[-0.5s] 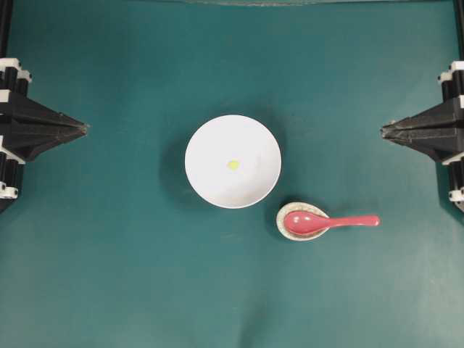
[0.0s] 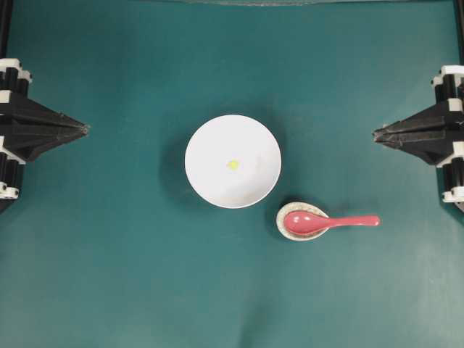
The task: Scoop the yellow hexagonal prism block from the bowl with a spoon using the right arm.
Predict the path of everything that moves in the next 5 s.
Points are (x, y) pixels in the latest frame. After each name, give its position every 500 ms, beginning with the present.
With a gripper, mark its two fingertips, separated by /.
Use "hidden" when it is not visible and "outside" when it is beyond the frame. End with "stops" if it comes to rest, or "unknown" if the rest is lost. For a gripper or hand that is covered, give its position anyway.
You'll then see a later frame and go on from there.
red spoon: (328, 222) (328, 222) (328, 222) (328, 222) (328, 222) (328, 222) (326, 223) (326, 220) (309, 189) (276, 160) (268, 169)
robot's right gripper: (383, 150)/(382, 126) (364, 190)/(357, 139) (350, 223)/(341, 178) (349, 236)/(342, 194) (347, 241)/(342, 200) (346, 238)/(342, 203) (343, 235)/(340, 209) (347, 235)/(342, 208) (324, 204)/(321, 176) (289, 172)/(288, 145) (278, 178)/(277, 153)

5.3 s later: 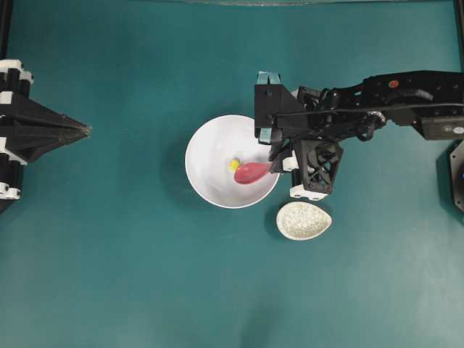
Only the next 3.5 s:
red spoon: (268, 168) (267, 164) (253, 158) (240, 146) (239, 144) (255, 146) (287, 150) (293, 149)
yellow hexagonal block: (233, 165) (232, 164) (217, 156) (204, 144) (207, 144) (223, 147) (253, 150) (257, 149)
robot's right gripper: (279, 177)/(278, 152) (276, 174)/(276, 150) (259, 167)/(260, 142) (245, 156)/(247, 131) (245, 152)/(247, 127) (266, 160)/(266, 130) (309, 164)/(307, 132) (310, 164)/(308, 131)

